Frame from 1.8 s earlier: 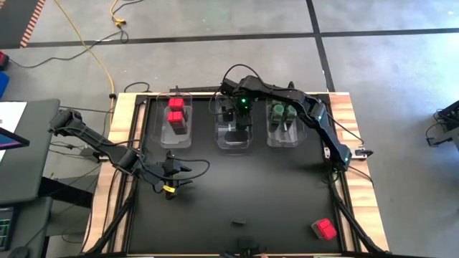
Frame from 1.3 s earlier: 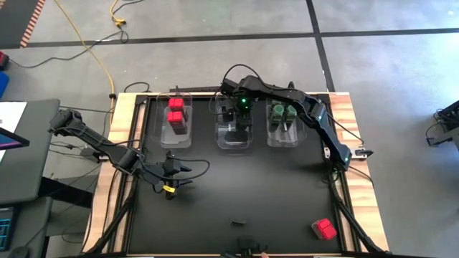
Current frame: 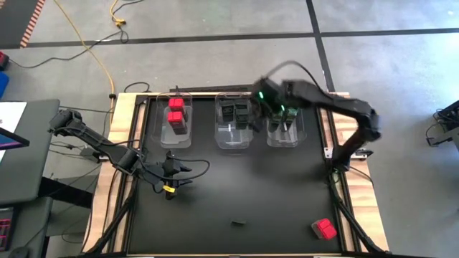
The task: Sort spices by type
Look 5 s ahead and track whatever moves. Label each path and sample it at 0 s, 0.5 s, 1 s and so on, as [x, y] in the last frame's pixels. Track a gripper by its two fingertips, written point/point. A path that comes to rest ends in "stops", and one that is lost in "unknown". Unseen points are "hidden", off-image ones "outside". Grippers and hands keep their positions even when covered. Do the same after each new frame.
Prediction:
robot's left gripper: [192, 173]/[192, 182] [196, 167]/[196, 176] [217, 167]/[217, 178] [244, 189]/[244, 200] [252, 197]/[252, 208] [251, 196]/[252, 210] [251, 196]/[253, 210] [246, 211]/[244, 226] [246, 217]/[244, 231] [239, 214]/[237, 228] [240, 212]/[238, 226]
robot's right gripper: [249, 119]/[255, 111] [275, 165]/[282, 159] [291, 185]/[297, 176] [295, 194]/[299, 184] [298, 197]/[301, 187] [298, 198]/[301, 188] [299, 196]/[302, 186] stops

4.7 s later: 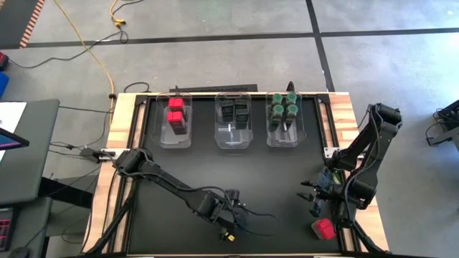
black-lidded spice jar: [239, 218] [239, 218] [239, 205] [239, 173] [239, 140] [236, 122] [227, 124] [227, 123] stops
robot's left gripper: [240, 213]/[238, 227] [240, 213]/[238, 226] [239, 216]/[239, 223] [251, 191]/[251, 198] [253, 136]/[252, 143] [234, 120]/[233, 126] [227, 111]/[227, 117] stops
robot's right gripper: [297, 194]/[301, 184] [297, 194]/[301, 184] [297, 194]/[301, 184] [297, 194]/[301, 184] [296, 192]/[300, 182] [289, 182]/[295, 174] [285, 170]/[292, 164] [283, 165]/[291, 159] stops

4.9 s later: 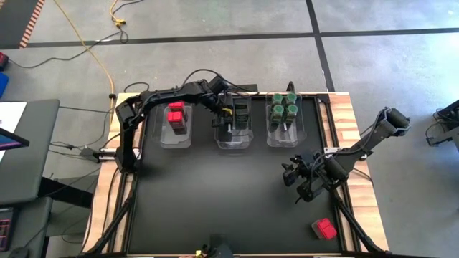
robot's left gripper: [228, 110]/[228, 116] [228, 110]/[228, 117] [228, 110]/[228, 117] [226, 107]/[227, 116] [226, 108]/[227, 117] [228, 106]/[230, 116] [234, 133]/[236, 144] [227, 159]/[229, 171] [225, 177]/[227, 189] stops
robot's right gripper: [282, 164]/[290, 159] [282, 164]/[290, 159] [282, 164]/[290, 159] [282, 164]/[290, 159] [281, 164]/[289, 159] [280, 166]/[288, 160] [279, 172]/[287, 167] [279, 180]/[291, 174] [292, 202]/[304, 193] [318, 224]/[331, 215] [327, 238]/[341, 229]

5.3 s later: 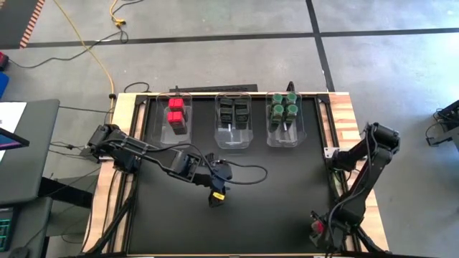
red-lidded spice jar: [323, 229] [323, 229] [323, 229] hidden hidden hidden hidden [246, 183] stops
robot's left gripper: [227, 177]/[229, 189] [227, 177]/[229, 190] [227, 178]/[228, 190] [219, 178]/[219, 190] [203, 173]/[203, 184] [200, 165]/[198, 177] [196, 159]/[195, 170] [196, 157]/[195, 168] [196, 157]/[196, 168] [211, 158]/[211, 169] [234, 164]/[234, 176]
robot's right gripper: [326, 242]/[340, 234] [323, 240]/[337, 232] [325, 238]/[334, 232] [301, 213]/[309, 205] [271, 187]/[278, 179] [246, 190]/[250, 180] [248, 188]/[250, 177] [247, 187]/[249, 174] [242, 169]/[248, 156] [252, 182]/[262, 170] [275, 186]/[284, 178]

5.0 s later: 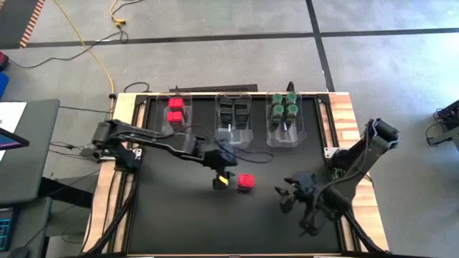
red-lidded spice jar: [246, 183] [246, 183] [246, 183] [246, 183] [246, 183] [246, 183] [246, 183] [246, 182] [247, 182] [249, 181] [244, 159]
robot's left gripper: [234, 164]/[234, 176] [249, 174]/[248, 185] [253, 175]/[252, 186] [253, 171]/[253, 186] [249, 171]/[250, 186] [250, 174]/[247, 189] [249, 174]/[247, 188] [250, 173]/[248, 188] [248, 175]/[247, 187] [248, 176]/[248, 186] [251, 156]/[249, 168]
robot's right gripper: [275, 186]/[284, 178] [285, 192]/[293, 184] [290, 199]/[297, 189] [291, 200]/[297, 190] [290, 200]/[297, 190] [290, 201]/[297, 191] [290, 201]/[297, 191] [290, 200]/[297, 191] [290, 200]/[297, 191] [290, 200]/[297, 190] [288, 197]/[295, 188]

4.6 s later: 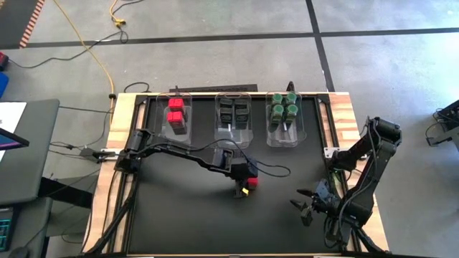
red-lidded spice jar: [250, 181] [243, 153] [184, 124] [174, 131] stops
robot's left gripper: [251, 175]/[250, 185] [244, 147]/[242, 159] [184, 118]/[185, 129] [173, 124]/[173, 134] stops
robot's right gripper: [290, 200]/[297, 190] [287, 196]/[294, 187] [278, 183]/[288, 176] [272, 169]/[282, 165] [266, 169]/[276, 165] stops

